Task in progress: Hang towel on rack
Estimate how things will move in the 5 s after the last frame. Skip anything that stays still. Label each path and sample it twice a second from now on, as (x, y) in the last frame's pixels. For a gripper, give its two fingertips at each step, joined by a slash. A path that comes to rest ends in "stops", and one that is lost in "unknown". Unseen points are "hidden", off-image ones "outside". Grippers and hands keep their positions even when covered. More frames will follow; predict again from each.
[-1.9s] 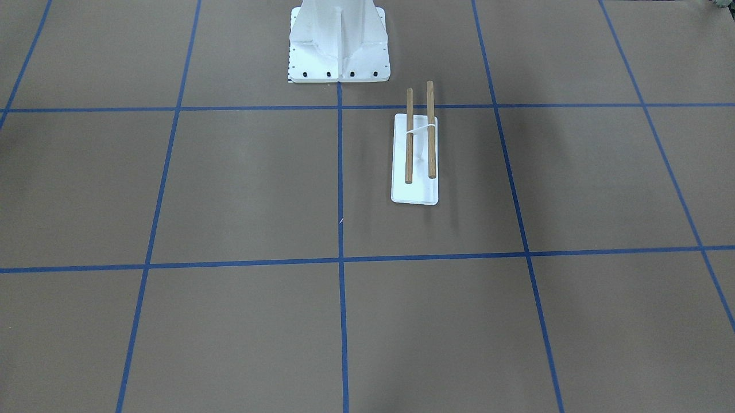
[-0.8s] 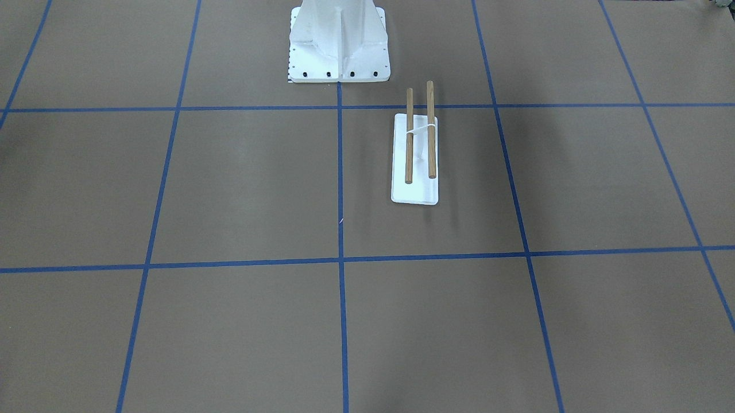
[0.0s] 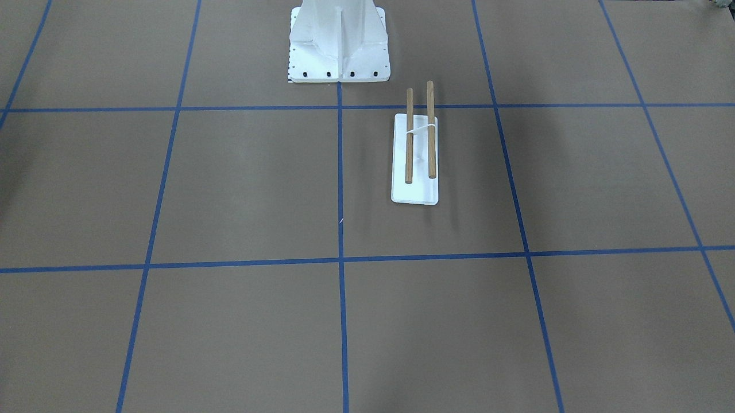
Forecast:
grey and blue towel: hidden hidden (122, 223) (186, 209) (267, 193) (348, 176) (371, 169) (374, 164) stops
robot's left gripper: outside outside outside/(707, 176) (612, 204)/(571, 191) (487, 186)/(455, 191) (424, 174)/(393, 186) (412, 167)/(380, 177) (399, 162)/(367, 171) (390, 164)/(369, 169) (379, 165)/(372, 167) (379, 166)/(373, 167)
robot's right gripper: outside outside (52, 203)/(51, 204) (218, 177)/(217, 178) (319, 147)/(318, 148) (360, 124)/(359, 124) (370, 115)/(370, 115) stops

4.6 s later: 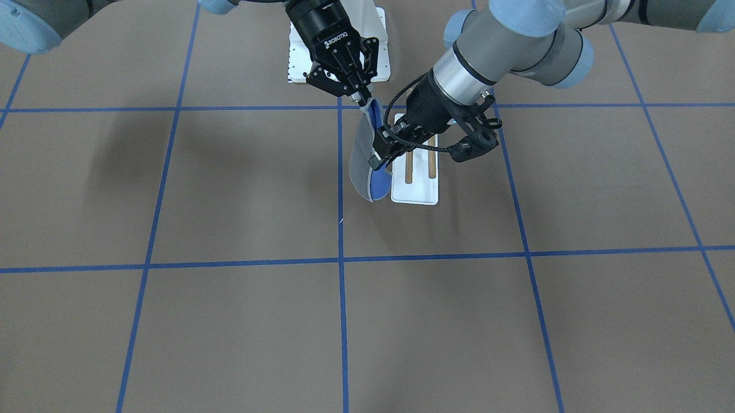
grey and blue towel: (371, 157) (372, 159) (374, 161) (375, 163) (386, 157) (398, 151) (406, 142) (412, 131) (422, 140) (422, 147) (418, 151)
robot's left gripper: (379, 165)/(372, 167) (378, 166)/(374, 167) (377, 166)/(376, 167) (384, 171)/(383, 171) (415, 188)/(414, 188) (414, 159)/(414, 159) (380, 113)/(379, 113) (422, 116)/(421, 115) (456, 145)/(455, 145) (476, 166)/(462, 165) (503, 176)/(467, 172)
robot's right gripper: (373, 113)/(372, 114) (373, 113)/(372, 114) (369, 116)/(368, 117) (370, 116)/(346, 129) (365, 113)/(320, 137) (309, 154)/(258, 175) (214, 218)/(156, 237) (172, 249)/(111, 268) (160, 254)/(98, 273) (154, 256)/(92, 275) (147, 256)/(85, 274)

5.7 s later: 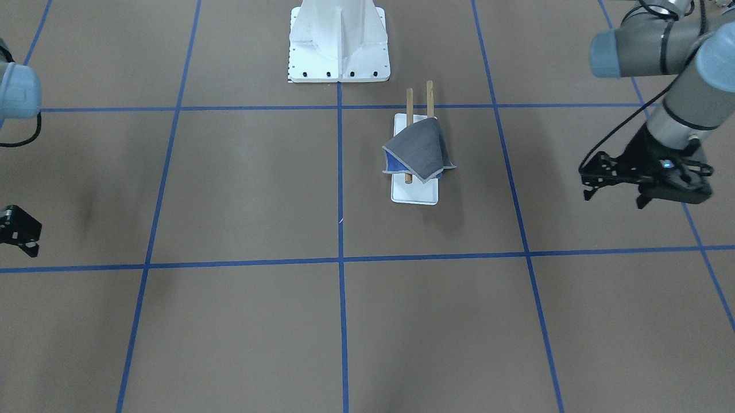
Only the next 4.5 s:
robot's left gripper: (635, 206)/(586, 198) outside outside outside outside outside outside outside outside outside
robot's right gripper: (37, 253)/outside outside outside outside outside outside outside outside stops

